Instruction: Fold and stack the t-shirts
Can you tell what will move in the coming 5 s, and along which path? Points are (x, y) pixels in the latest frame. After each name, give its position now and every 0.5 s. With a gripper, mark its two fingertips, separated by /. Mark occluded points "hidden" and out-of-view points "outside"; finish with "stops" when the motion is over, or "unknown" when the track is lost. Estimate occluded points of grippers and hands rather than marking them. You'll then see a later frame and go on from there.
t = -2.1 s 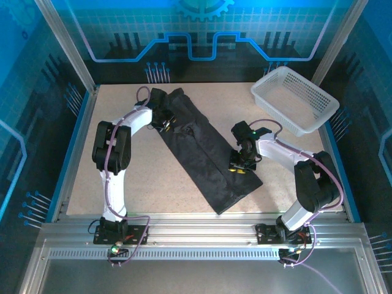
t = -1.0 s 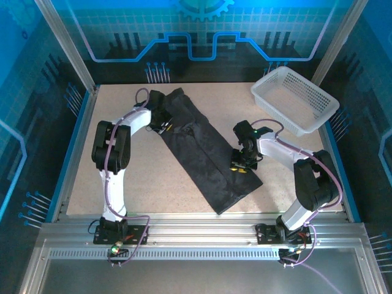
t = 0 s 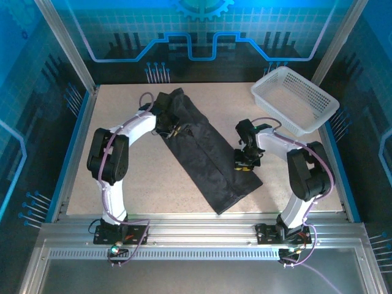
dark gray t-shirt: (203, 152) (202, 148) (201, 145) (200, 144) (200, 144) (200, 144) (200, 143) (199, 136) (199, 127) (200, 122) (200, 121)
robot's left gripper: (175, 132)/(177, 130) (178, 131)/(180, 129) (191, 116)/(193, 113) (173, 136)/(182, 127) (171, 198)/(180, 192) (181, 195)/(182, 194) (181, 195)/(181, 195) (182, 190)/(183, 190) (185, 134)/(185, 134) (184, 120)/(185, 120) (180, 121)/(185, 113)
robot's right gripper: (238, 168)/(243, 169) (236, 174)/(241, 174) (217, 181)/(222, 182) (224, 182)/(236, 185) (222, 199)/(233, 201) (219, 193)/(230, 196) (224, 195)/(224, 196) (225, 194)/(225, 194) (220, 139)/(221, 140) (218, 125)/(218, 125) (215, 119)/(226, 124)

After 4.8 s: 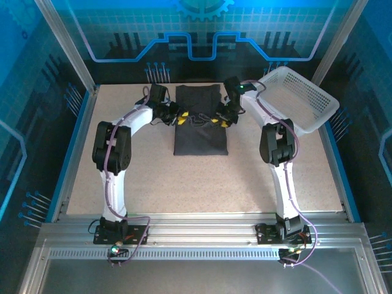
dark gray t-shirt: (200, 121) (200, 121) (199, 120) (198, 116) (196, 123) (195, 150) (193, 145) (190, 137) (190, 137) (190, 135) (164, 122)
robot's left gripper: (184, 119)/(186, 115) (170, 144)/(175, 135) (178, 151)/(181, 144) (180, 142)/(181, 141) (180, 145)/(180, 144) (174, 183)/(174, 182) (169, 156)/(169, 156) (166, 125)/(170, 114) (185, 147)/(190, 134) (204, 160)/(207, 147) (180, 134)/(180, 132)
robot's right gripper: (214, 122)/(220, 125) (224, 127)/(237, 134) (218, 150)/(228, 156) (219, 133)/(219, 133) (224, 141)/(224, 141) (224, 174)/(224, 174) (219, 146)/(220, 146) (205, 111)/(214, 117) (222, 120)/(234, 126) (236, 137)/(247, 144) (237, 138)/(247, 144)

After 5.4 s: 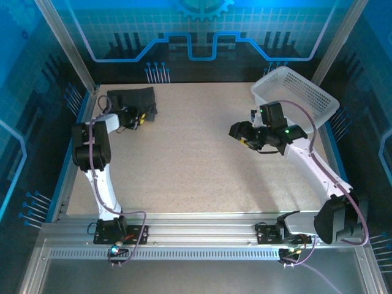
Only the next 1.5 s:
robot's left gripper: (143, 118)/(144, 117) (136, 116)/(137, 114) (125, 118)/(133, 100) (106, 144)/(125, 131)
robot's right gripper: (230, 134)/(239, 140) (218, 120)/(228, 125) (213, 103)/(226, 111) (243, 108)/(263, 114)

